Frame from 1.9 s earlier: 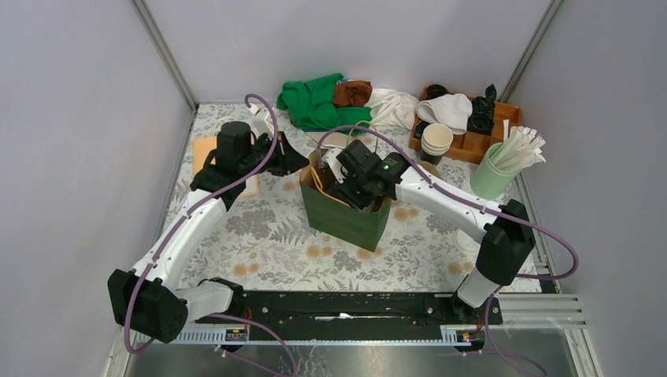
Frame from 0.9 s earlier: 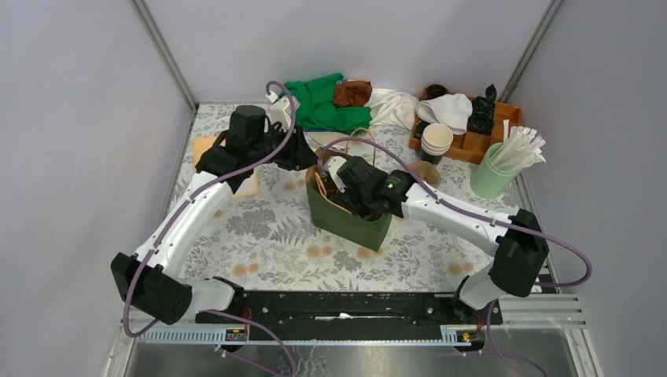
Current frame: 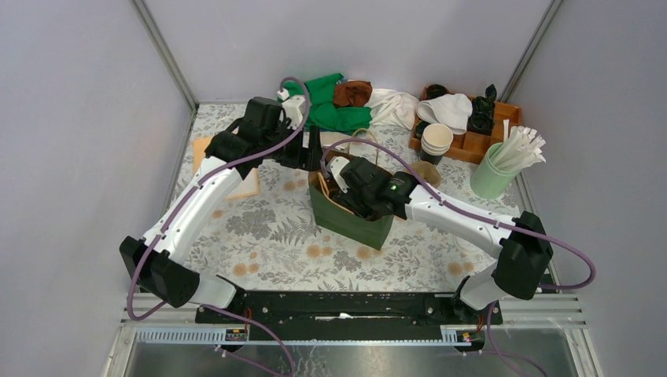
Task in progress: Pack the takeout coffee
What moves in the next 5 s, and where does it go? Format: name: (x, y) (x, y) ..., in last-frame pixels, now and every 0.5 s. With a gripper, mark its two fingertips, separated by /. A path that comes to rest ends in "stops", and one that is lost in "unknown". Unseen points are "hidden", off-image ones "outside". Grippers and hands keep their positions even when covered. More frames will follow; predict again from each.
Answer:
right gripper: (346, 206)/(367, 219) (346, 206)/(367, 219) (348, 206)/(369, 219) (350, 204)/(370, 216) (352, 191)/(372, 203) (354, 190)/(373, 202) (352, 192)/(370, 205) (349, 195)/(368, 209) (344, 195)/(365, 213) (338, 188)/(361, 211) (339, 180)/(362, 206)

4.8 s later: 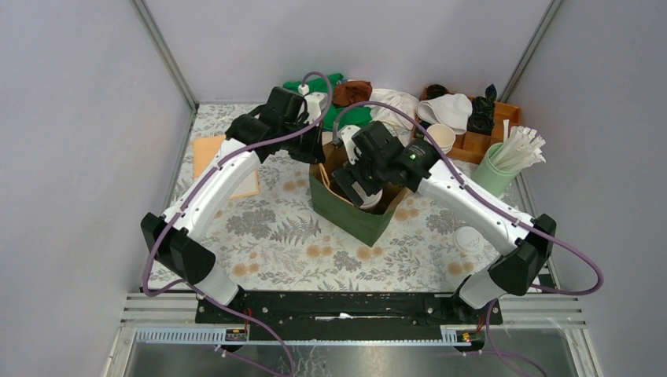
green paper bag: (357, 196) (355, 198) (353, 200) (352, 188) (348, 188) (354, 193) (360, 198) (363, 208) stops
coffee cup with white lid: (368, 195) (371, 198) hidden (370, 194) (364, 196) (361, 198) (359, 200) (364, 209) (360, 210) (353, 209) (349, 207)
brown pulp cup carrier: hidden (352, 198) (350, 202) (349, 190) (347, 191) (353, 196) (359, 201) (361, 209) stops
left gripper: (320, 165)/(324, 162) (319, 168)/(323, 166) (318, 172)/(322, 170) (315, 167)/(320, 162) (313, 180)/(318, 174) (319, 184)/(324, 178) (326, 188)/(331, 183) (327, 199)/(332, 194) (328, 208)/(333, 203) (327, 203)/(333, 197) (328, 203)/(333, 197)
right gripper: (338, 179)/(361, 205) (342, 181)/(364, 208) (344, 197)/(367, 219) (350, 185)/(369, 211) (358, 199)/(373, 223) (357, 202)/(369, 226) (355, 204)/(364, 228) (364, 212)/(373, 239) (363, 212)/(369, 239) (356, 209)/(361, 236) (352, 208)/(356, 235)

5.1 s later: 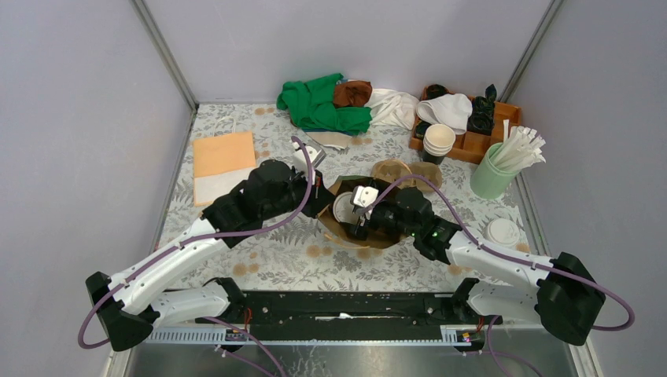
green paper bag: (361, 211) (359, 211) (359, 211) (360, 211) (361, 211) (361, 210) (361, 208) (362, 207) (363, 205) (364, 199) (360, 196)
right gripper: (351, 208)/(355, 235) (348, 207)/(353, 234) (348, 206)/(352, 233) (349, 206)/(352, 234) (351, 206)/(353, 234) (349, 204)/(351, 232) (345, 202)/(347, 229) (346, 200)/(348, 228) (346, 200)/(349, 229) (343, 196)/(346, 225) (337, 200)/(350, 225)

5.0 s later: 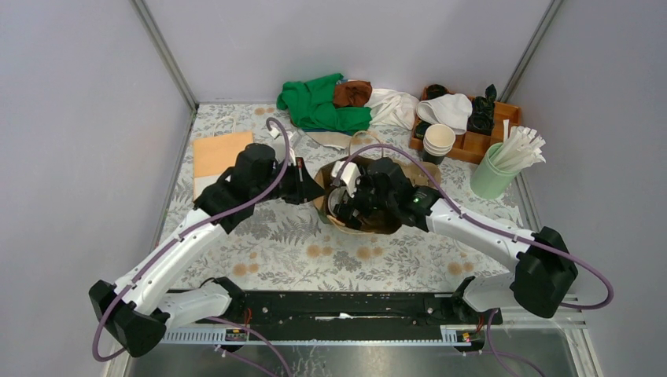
green paper bag: (360, 196) (361, 199) (362, 203) (363, 207) (363, 207) (366, 208) (369, 206) (372, 202) (369, 203) (366, 205) (362, 207)
right gripper: (338, 200)/(350, 225) (334, 205)/(353, 227) (341, 201)/(354, 224) (348, 197)/(354, 222) (346, 193)/(353, 215) (352, 195)/(358, 215) (356, 196)/(361, 217) (360, 196)/(365, 219) (356, 195)/(361, 218) (351, 194)/(356, 217) (346, 194)/(352, 216)

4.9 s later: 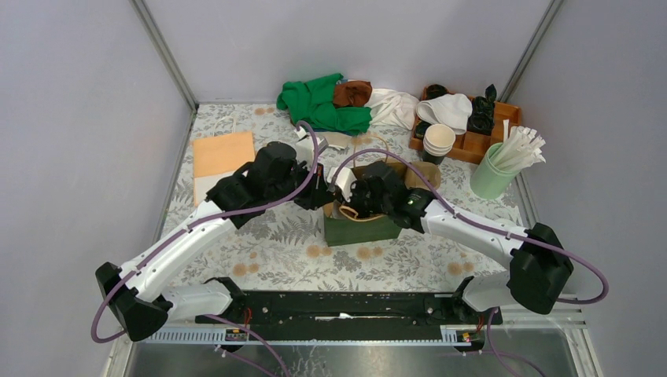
coffee cup with white lid: (348, 206) (342, 212) (340, 213) (340, 213) (340, 213) (340, 213) (341, 210) (336, 207) stops
left gripper: (329, 202)/(333, 198) (321, 207)/(325, 202) (317, 208)/(322, 202) (317, 207)/(321, 202) (317, 207)/(321, 202) (318, 206)/(322, 201) (320, 201)/(325, 196) (322, 195)/(329, 188) (317, 189)/(329, 177) (309, 179)/(323, 169) (315, 183)/(330, 180)
right gripper: (347, 194)/(352, 216) (342, 198)/(349, 219) (339, 200)/(347, 220) (339, 201)/(349, 221) (340, 201)/(349, 221) (339, 195)/(350, 215) (342, 183)/(358, 198) (368, 182)/(387, 183) (400, 169)/(418, 170) stops

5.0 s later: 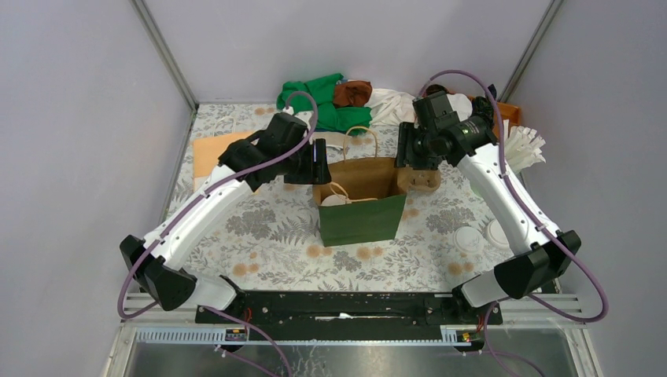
green paper bag: (362, 200) (360, 196) (357, 195) (354, 195) (350, 195) (349, 195) (349, 191) (349, 183) stops
coffee cup with white lid: (335, 205) (335, 202) (332, 200) (328, 199) (324, 198) (326, 199) (329, 200) (330, 188) stops
left gripper: (316, 183)/(330, 181) (316, 180)/(323, 177) (313, 183)/(319, 179) (310, 188)/(316, 183) (308, 194)/(313, 186) (308, 194)/(314, 186) (310, 192)/(316, 183) (316, 180)/(324, 164) (305, 161)/(313, 147) (291, 146)/(306, 138) (291, 149)/(308, 141)
right gripper: (399, 167)/(414, 170) (402, 163)/(409, 165) (399, 167)/(404, 170) (395, 173)/(400, 178) (391, 179)/(395, 185) (387, 180)/(391, 187) (384, 179)/(391, 185) (390, 188)/(408, 188) (433, 155)/(447, 159) (473, 122)/(489, 133) (467, 117)/(480, 129)

